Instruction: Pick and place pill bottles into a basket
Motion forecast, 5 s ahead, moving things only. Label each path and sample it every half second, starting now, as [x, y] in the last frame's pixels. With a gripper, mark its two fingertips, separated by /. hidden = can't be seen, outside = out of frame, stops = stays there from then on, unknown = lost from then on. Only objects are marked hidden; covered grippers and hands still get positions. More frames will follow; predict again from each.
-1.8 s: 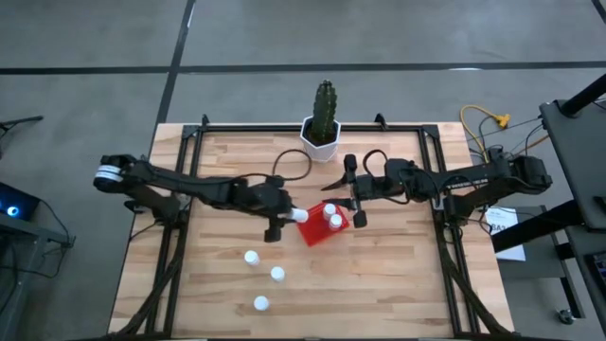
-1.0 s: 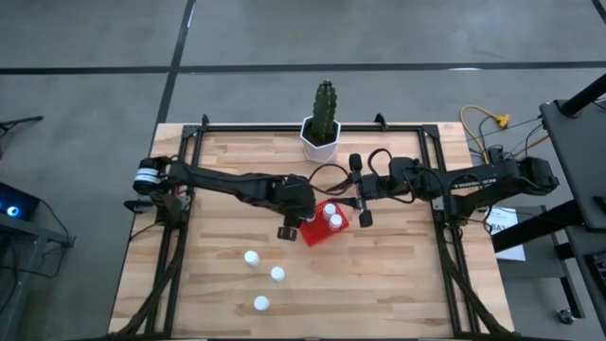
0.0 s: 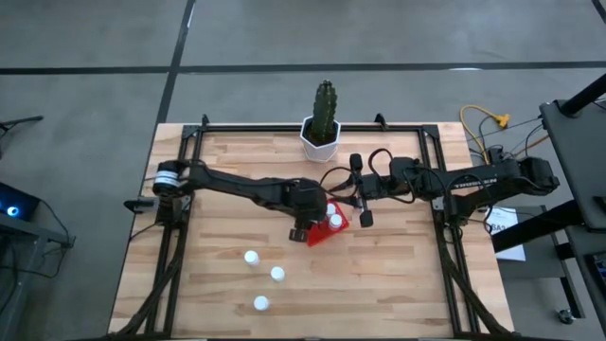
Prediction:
robot's left gripper: [319, 211]/[317, 220] [318, 211]/[317, 220] [319, 205]/[317, 218] [319, 204]/[318, 218] [319, 205]/[317, 219] [317, 205]/[316, 219] [317, 205]/[316, 219] [313, 220]/[308, 234] [314, 220]/[307, 233] [313, 222]/[307, 232] [320, 224]/[315, 233]

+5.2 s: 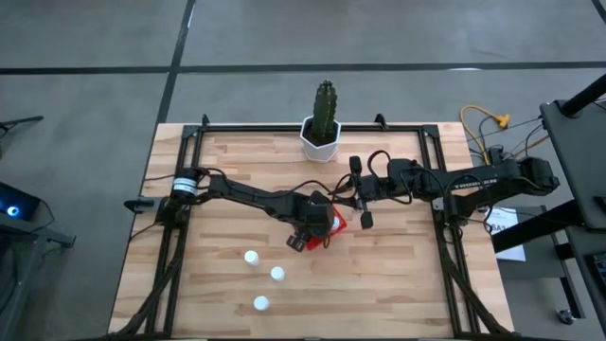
robot's left gripper: [320, 224]/[315, 233] [319, 225]/[314, 234] [319, 227]/[315, 235] [320, 227]/[315, 240] [321, 227]/[316, 239] [320, 228]/[316, 237] [319, 223]/[316, 233] [318, 215]/[316, 225] [308, 210]/[306, 220] [307, 201]/[306, 212] [310, 193]/[310, 204]
robot's right gripper: [328, 199]/[327, 194] [328, 199]/[327, 194] [328, 199]/[327, 195] [328, 200]/[327, 195] [328, 200]/[327, 195] [328, 199]/[327, 195] [328, 199]/[327, 195] [328, 202]/[327, 198] [328, 205]/[326, 195] [328, 211]/[325, 193] [311, 217]/[307, 197]

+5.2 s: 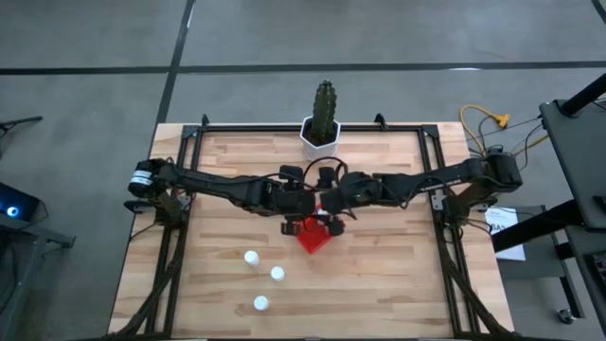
robot's left gripper: [307, 193]/[307, 203] [303, 192]/[303, 203] [302, 194]/[302, 205] [302, 194]/[302, 205] [303, 194]/[303, 205] [301, 195]/[302, 206] [303, 196]/[303, 207] [303, 195]/[303, 206] [302, 196]/[302, 207] [301, 192]/[302, 207] [294, 184]/[297, 202]

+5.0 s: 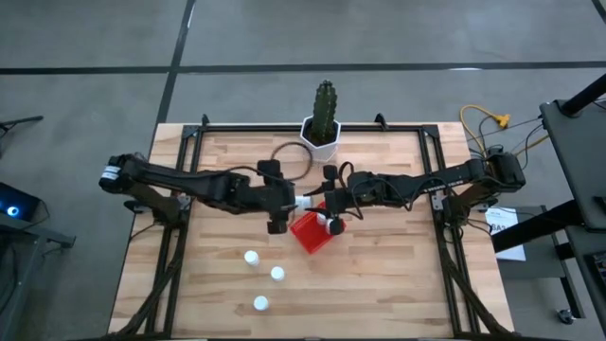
white pill bottle: [302, 202] [303, 205] [313, 214] [317, 221] [318, 228] [318, 230] [320, 230] [320, 231] [319, 231] hidden hidden
robot's right gripper: [305, 207]/[303, 197] [309, 210]/[307, 201] [319, 218]/[316, 209] [324, 225]/[320, 215] [323, 229]/[319, 220] [323, 233]/[319, 225] [328, 231]/[324, 223] [329, 232]/[324, 224] [325, 233]/[321, 226] stops

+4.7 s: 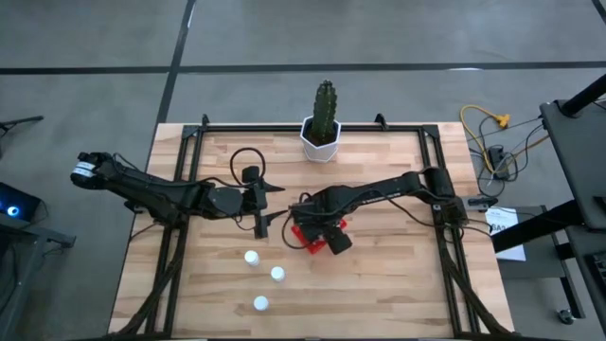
robot's right gripper: [326, 235]/[322, 228] [328, 237]/[322, 228] [329, 241]/[322, 230] [329, 241]/[322, 229] [324, 236]/[317, 224] [318, 253]/[310, 241] [320, 255]/[311, 244] [323, 252]/[315, 241] [326, 251]/[318, 239] [312, 258]/[303, 247] [301, 250]/[293, 238]

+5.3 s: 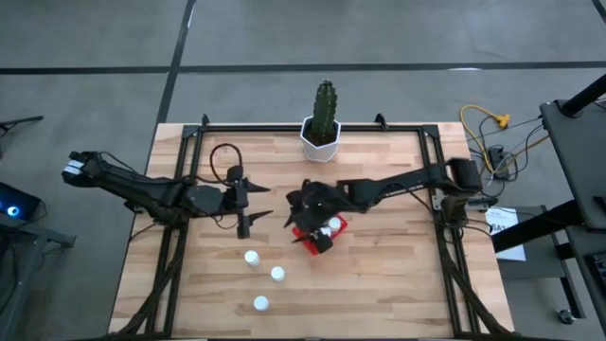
robot's left gripper: [269, 189]/[272, 207] [265, 196]/[267, 215] [262, 216]/[258, 235] [265, 230]/[258, 248] [265, 250]/[257, 266] [263, 252]/[256, 267] [260, 254]/[253, 269] [259, 257]/[255, 266] [261, 256]/[257, 264] [272, 241]/[268, 249] [284, 233]/[279, 242]
robot's right gripper: [292, 243]/[284, 230] [296, 224]/[290, 209] [308, 214]/[304, 199] [309, 215]/[304, 199] [309, 215]/[304, 199] [309, 215]/[304, 199] [309, 215]/[304, 200] [309, 216]/[304, 200] [309, 215]/[304, 199] [321, 210]/[316, 193] [357, 206]/[353, 188]

